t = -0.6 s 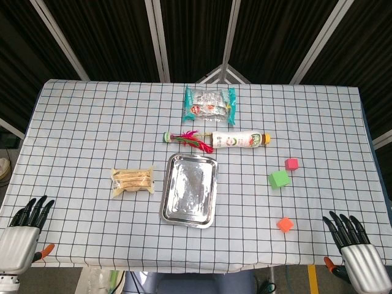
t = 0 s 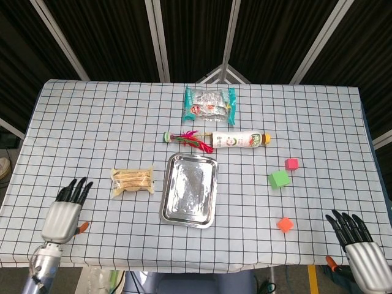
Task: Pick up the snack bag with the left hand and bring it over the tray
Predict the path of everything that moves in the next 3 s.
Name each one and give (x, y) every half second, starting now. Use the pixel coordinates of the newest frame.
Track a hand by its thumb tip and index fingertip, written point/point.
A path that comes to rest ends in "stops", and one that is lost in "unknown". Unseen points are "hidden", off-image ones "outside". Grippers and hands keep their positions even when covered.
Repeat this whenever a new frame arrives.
tan snack bag: (132, 181) (132, 181) (136, 181) (157, 178) (185, 179) (187, 187) (187, 187)
left robot hand: (88, 223)/(92, 182) (125, 197)/(132, 159) (132, 191)/(137, 166) (151, 191)/(156, 164) (180, 191)/(191, 161) (165, 204)/(180, 166) (138, 211)/(151, 172)
right robot hand: (326, 257)/(326, 215) (336, 248)/(338, 206) (337, 245)/(340, 203) (337, 244)/(339, 203) (342, 242)/(346, 201) (341, 244)/(345, 202) (338, 246)/(341, 204)

